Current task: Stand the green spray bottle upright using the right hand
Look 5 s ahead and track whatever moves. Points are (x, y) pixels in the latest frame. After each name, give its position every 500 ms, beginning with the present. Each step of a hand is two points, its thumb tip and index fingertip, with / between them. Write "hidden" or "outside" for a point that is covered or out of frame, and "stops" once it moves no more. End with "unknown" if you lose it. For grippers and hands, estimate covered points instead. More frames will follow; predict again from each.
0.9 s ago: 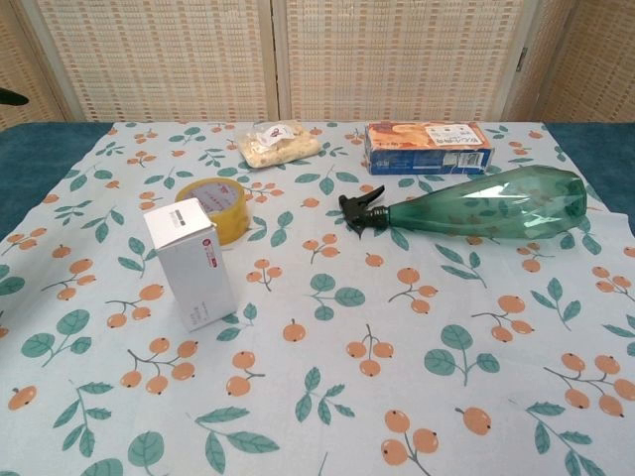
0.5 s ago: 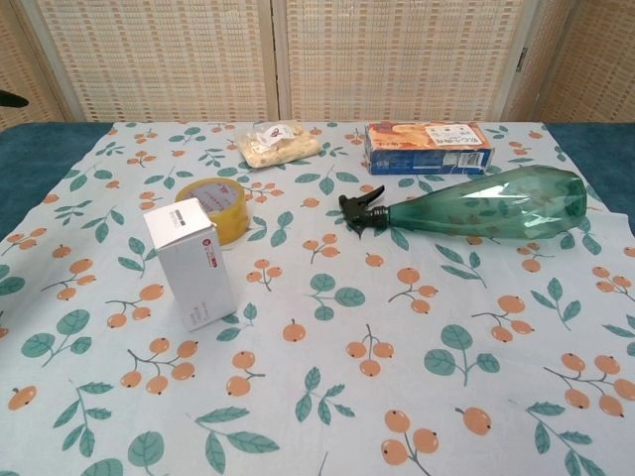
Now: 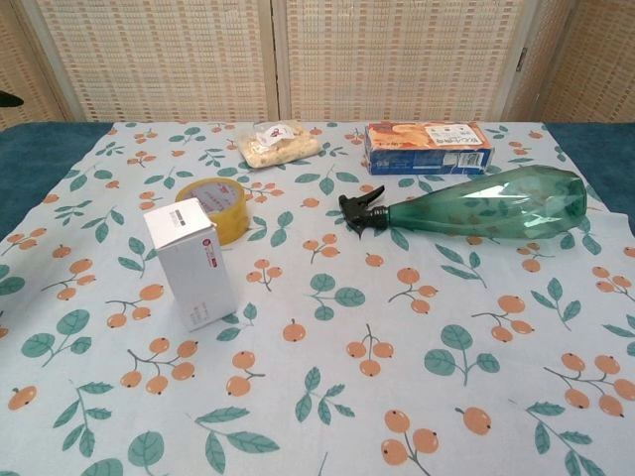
green spray bottle: (482, 206) (482, 206) (482, 206) (482, 206) (482, 206) (482, 209) (470, 204) (438, 165) (414, 124) (406, 105) (407, 133)
right robot hand: outside (493, 171)/(461, 108) (446, 215)/(411, 160) (440, 229)/(408, 178) (420, 237)/(393, 186) (410, 236)/(404, 198) (403, 222)/(405, 187) (384, 168)/(392, 128) (372, 107)/(394, 70) (380, 65)/(412, 37) (387, 92)/(418, 60)

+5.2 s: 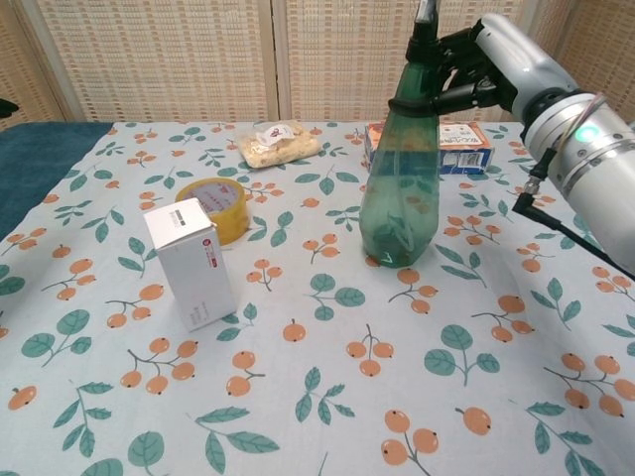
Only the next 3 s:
right robot hand: (390, 103)/(421, 69) (388, 110)/(417, 71) (392, 120)/(420, 70) (399, 142)/(422, 78) (401, 173)/(423, 92) (454, 196)/(459, 100) (593, 216)/(563, 111)

